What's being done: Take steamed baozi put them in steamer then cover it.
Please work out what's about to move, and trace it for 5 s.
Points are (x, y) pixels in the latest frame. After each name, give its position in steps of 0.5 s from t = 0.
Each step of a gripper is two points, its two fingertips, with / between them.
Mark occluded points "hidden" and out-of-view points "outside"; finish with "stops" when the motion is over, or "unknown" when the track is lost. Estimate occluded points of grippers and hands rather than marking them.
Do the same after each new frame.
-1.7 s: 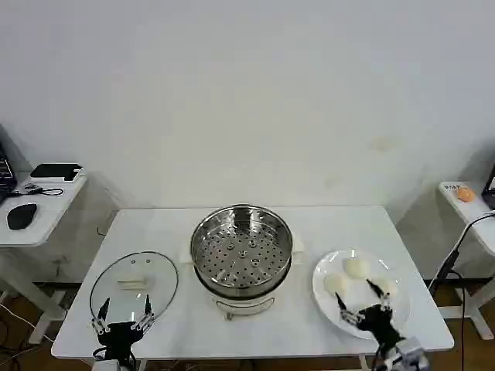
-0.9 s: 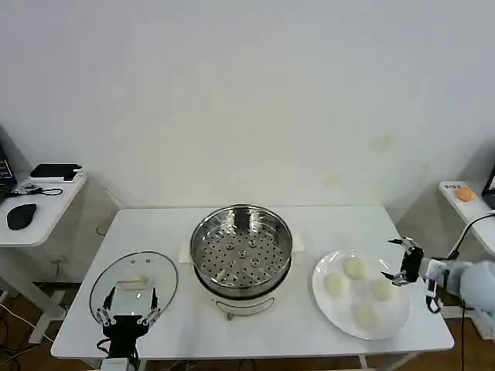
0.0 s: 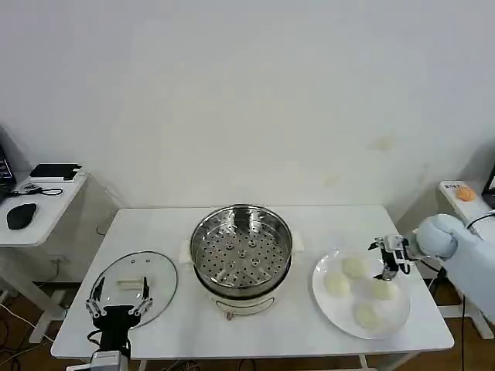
white baozi: (356, 268) (355, 268) (356, 265) (356, 243) (329, 205) (274, 194) (245, 210) (239, 218) (236, 224) stops
robot's left gripper: (107, 274)/(144, 273) (106, 273)/(142, 273) (104, 274)/(141, 273) (107, 274)/(143, 273) (102, 275)/(138, 274) (94, 276)/(131, 274) (88, 278)/(125, 276) (84, 279)/(122, 276) (84, 279)/(121, 276) (84, 279)/(122, 276) (91, 275)/(128, 273)
robot's right gripper: (363, 278)/(358, 255) (355, 281)/(351, 259) (357, 275)/(354, 258) (359, 243)/(355, 225) (307, 198)/(302, 179) (255, 214)/(243, 198) (248, 228)/(233, 217) (245, 231)/(228, 223) (242, 235)/(225, 228) (246, 230)/(224, 220) (271, 213)/(252, 195)

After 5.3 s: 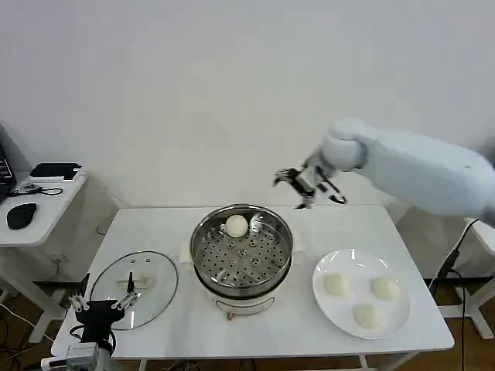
white baozi: (336, 284) (336, 284) (336, 284) (336, 284) (336, 284) (338, 279) (338, 252) (302, 217) (239, 218) (217, 243) (215, 249)
robot's left gripper: (96, 268)/(133, 268) (113, 265)/(148, 267) (114, 264)/(148, 267) (111, 264)/(145, 267) (109, 265)/(143, 268) (108, 265)/(143, 267) (109, 260)/(144, 264) (107, 256)/(141, 259) (100, 253)/(136, 255) stops
robot's right gripper: (319, 219)/(303, 198) (356, 270)/(345, 244) (353, 296)/(345, 270) (346, 297)/(338, 273) (337, 297)/(330, 275) (339, 291)/(333, 272) (340, 258)/(336, 238) (286, 217)/(282, 196) (231, 240)/(229, 219) (213, 260)/(213, 240) (213, 262)/(212, 237)

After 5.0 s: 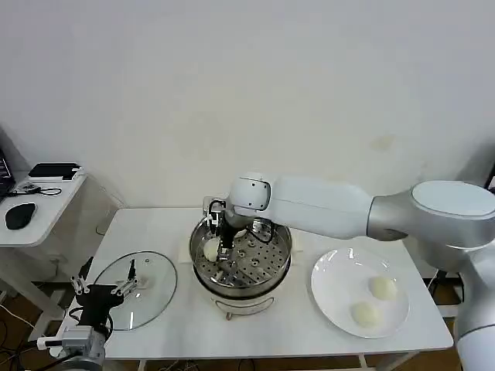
white baozi: (366, 314) (366, 314) (366, 314) (366, 314) (366, 314) (366, 314) (366, 313) (366, 297) (351, 258) (315, 201) (258, 223)
robot's left gripper: (97, 253)/(133, 255) (99, 253)/(135, 255) (108, 253)/(143, 256) (114, 257)/(148, 260) (110, 261)/(145, 264) (108, 262)/(143, 265) (108, 263)/(143, 265) (107, 262)/(142, 264) (108, 260)/(142, 263) (101, 260)/(136, 262) (87, 260)/(124, 262)
robot's right gripper: (213, 262)/(212, 237) (240, 237)/(237, 212) (320, 257)/(313, 230) (377, 305)/(366, 277) (382, 328)/(369, 300) (371, 330)/(359, 303) (368, 328)/(359, 308) (370, 318)/(361, 297) (354, 255)/(348, 234) (298, 215)/(290, 195) (256, 246)/(244, 227)

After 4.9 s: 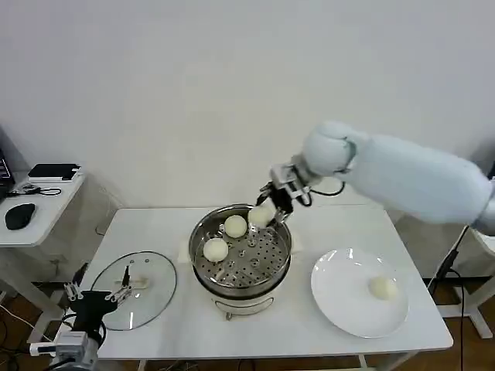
white baozi: (261, 215) (244, 254) (241, 270) stops
white baozi: (383, 288) (383, 288) (383, 288) (383, 288) (383, 288) (383, 288) (383, 288) (383, 288) (383, 288) (383, 286) (377, 252)
robot's left gripper: (90, 260)/(126, 262) (80, 260)/(118, 261) (75, 262)/(113, 263) (76, 260)/(114, 261) (81, 256)/(118, 258) (90, 253)/(127, 255) (94, 257)/(130, 260) (92, 260)/(128, 262) (92, 260)/(128, 262) (90, 259)/(126, 261) (88, 256)/(124, 258)
robot's right gripper: (258, 238)/(247, 219) (248, 272)/(232, 256) (250, 285)/(230, 269) (250, 274)/(228, 256) (288, 236)/(274, 211) (362, 259)/(352, 234) (387, 289)/(377, 264) (389, 302)/(380, 278) (386, 303)/(379, 281) (387, 300)/(380, 280) (373, 260)/(369, 239)

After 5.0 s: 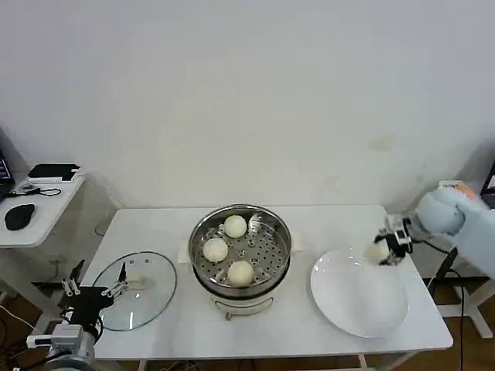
white baozi: (377, 252) (334, 243) (290, 235) (261, 237) (261, 241) stops
robot's left gripper: (88, 256)/(124, 258) (89, 255)/(125, 257) (86, 254)/(122, 256) (86, 255)/(122, 257) (86, 256)/(121, 257) (86, 257)/(121, 258) (87, 258)/(123, 258) (88, 259)/(123, 260) (99, 269)/(126, 281) (126, 278)/(138, 294) (131, 270)/(139, 287)
robot's right gripper: (373, 260)/(369, 239) (311, 219)/(308, 196) (268, 232)/(267, 210) (260, 250)/(261, 230) (260, 255)/(261, 231) (255, 240)/(257, 215) (238, 212)/(248, 187) (269, 191)/(292, 173) (350, 223)/(380, 217) (389, 250)/(423, 247) (402, 260)/(438, 259)

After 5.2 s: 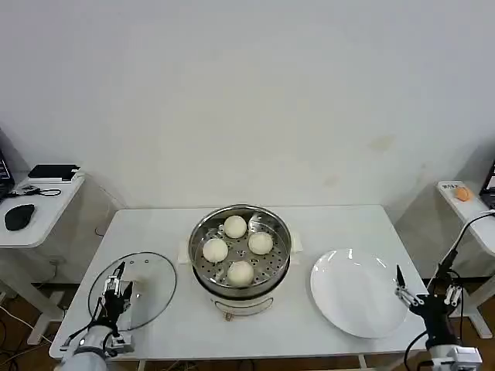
glass lid with cream handle: (134, 290) (134, 290) (125, 283) (115, 274) (104, 266) (129, 244) (167, 238) (199, 239) (227, 241) (239, 244) (240, 245)
robot's left gripper: (129, 265)/(136, 282) (130, 268)/(130, 268) (129, 267)/(129, 267) (120, 258)/(120, 258) (104, 243)/(104, 243) (128, 220)/(128, 220) (168, 211)/(168, 211) (206, 215)/(206, 215) (231, 218)/(231, 218) (242, 219)/(242, 219) (242, 220)/(242, 220)
robot's right gripper: (402, 262)/(438, 262) (403, 266)/(439, 266) (403, 267)/(439, 267) (399, 267)/(434, 266) (387, 269)/(421, 267) (375, 271)/(408, 267) (361, 274)/(392, 271) (353, 276)/(383, 272) (348, 279)/(377, 274) (345, 281)/(374, 276) (342, 281)/(370, 276)

